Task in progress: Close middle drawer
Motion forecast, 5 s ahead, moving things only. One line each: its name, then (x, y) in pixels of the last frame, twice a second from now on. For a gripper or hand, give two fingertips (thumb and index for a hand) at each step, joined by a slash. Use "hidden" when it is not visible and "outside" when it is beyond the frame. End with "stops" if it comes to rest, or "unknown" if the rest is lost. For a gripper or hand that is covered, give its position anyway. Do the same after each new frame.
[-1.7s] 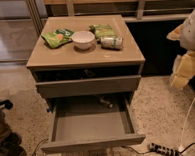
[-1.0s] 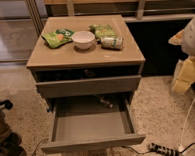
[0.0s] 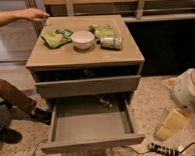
robot gripper: (163, 81)/(158, 138) (153, 88)/(144, 141) (145, 97)/(136, 147) (139, 107)/(132, 154) (133, 113)/(128, 155) (127, 115)/(126, 155) (123, 118)/(122, 155) (118, 121)/(117, 155) (114, 122)/(113, 155) (112, 124)/(111, 155) (110, 126)/(109, 155)
human hand: (43, 20)/(50, 15) (47, 24)/(54, 22) (38, 29)/(45, 24) (22, 33)/(29, 24) (15, 108)/(24, 105) (16, 111)/(24, 113) (16, 112)/(23, 115) (13, 101)/(21, 104) (7, 72)/(19, 72) outside outside

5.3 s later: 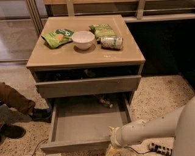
gray wooden drawer: (91, 124) (91, 124) (91, 124) (91, 124) (91, 124) (91, 123) (91, 122) (91, 120) (91, 117) (91, 115) (91, 113)
clear plastic bottle: (103, 100) (103, 100) (103, 100) (103, 100) (103, 100) (103, 99) (102, 98) (102, 96) (102, 94) (101, 92) (101, 91)
robot gripper: (109, 127)/(107, 155) (107, 134)/(106, 148) (107, 135)/(106, 145) (107, 135)/(106, 145) (107, 135)/(106, 145) (107, 133)/(106, 144) (107, 132)/(106, 142) (107, 129)/(105, 139) (106, 125)/(105, 135) (106, 123)/(105, 132) (106, 121)/(105, 131)

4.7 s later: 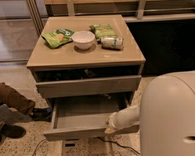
gray wooden drawer: (91, 115) (91, 113) (90, 111) (90, 109) (90, 108) (90, 106) (90, 105) stops
robot gripper: (106, 123)/(105, 132) (106, 121)/(105, 130) (105, 118)/(105, 128) (105, 116)/(104, 125) (105, 114)/(104, 123) (105, 111)/(104, 120) (104, 110)/(103, 119) (105, 107)/(104, 121) (108, 98)/(106, 128) (110, 98)/(108, 129) (111, 100)/(110, 132)

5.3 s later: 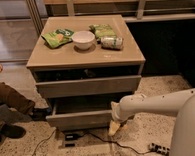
robot gripper: (112, 102)/(110, 135) (109, 110)/(108, 127) (108, 117)/(108, 119) (107, 119)/(107, 122) (106, 123)/(106, 125) (105, 122)/(106, 125) (105, 122)/(105, 124) (104, 120)/(104, 122) (103, 119)/(103, 121) (102, 118)/(103, 120) (102, 117)/(102, 119)

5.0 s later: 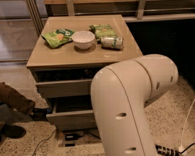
gray wooden drawer: (90, 103) (90, 102) (90, 101) (90, 100) (90, 99) (90, 98) stops
robot gripper: (102, 117)/(102, 119) (101, 116)/(102, 118) (101, 115)/(101, 117) (100, 113)/(101, 116) (100, 112)/(100, 115) (99, 112)/(99, 114) (98, 114)/(98, 115) (99, 114)/(99, 115) (99, 113)/(98, 116) (101, 112)/(98, 119) (103, 111)/(97, 127)

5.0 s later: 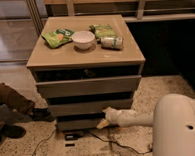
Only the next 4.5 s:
robot gripper: (103, 111)/(97, 127) (102, 111)/(98, 121) (100, 113)/(101, 115) (101, 114)/(101, 115) (103, 115)/(104, 116) (106, 115)/(106, 117) (108, 116)/(108, 118) (107, 115)/(108, 117) (108, 115)/(107, 117) (108, 114)/(107, 117)

